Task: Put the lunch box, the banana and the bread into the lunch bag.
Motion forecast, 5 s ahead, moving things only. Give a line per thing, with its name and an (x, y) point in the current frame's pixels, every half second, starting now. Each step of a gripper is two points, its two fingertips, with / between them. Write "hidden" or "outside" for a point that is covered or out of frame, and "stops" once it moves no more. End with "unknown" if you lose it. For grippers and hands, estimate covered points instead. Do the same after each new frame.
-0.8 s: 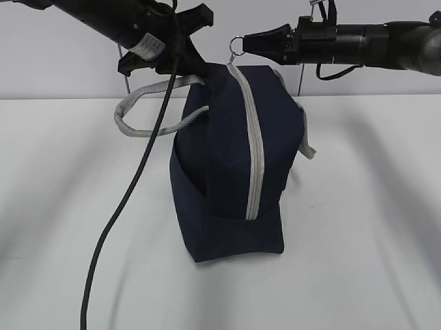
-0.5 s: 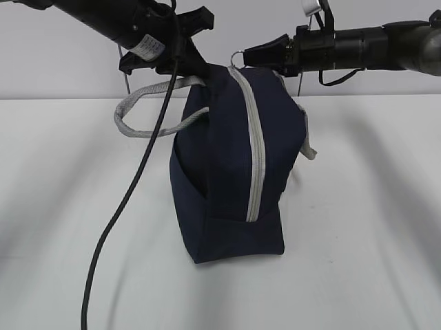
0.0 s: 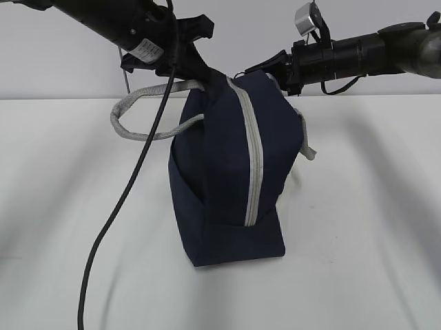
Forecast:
robot's left gripper: (209, 78)/(209, 77) (219, 78)/(220, 78) (221, 77)/(221, 77) (197, 79)/(221, 71) (162, 58)/(190, 47) (103, 73)/(138, 69) (68, 41)/(104, 40) outside/(37, 48) outside outside outside
robot's right gripper: (247, 78)/(247, 78) (248, 84)/(248, 84) (250, 90)/(250, 90) (265, 76)/(271, 72) (290, 54)/(302, 62) (310, 18)/(324, 28) (311, 35)/(330, 42) (347, 50)/(371, 52) (438, 120)/outside outside outside

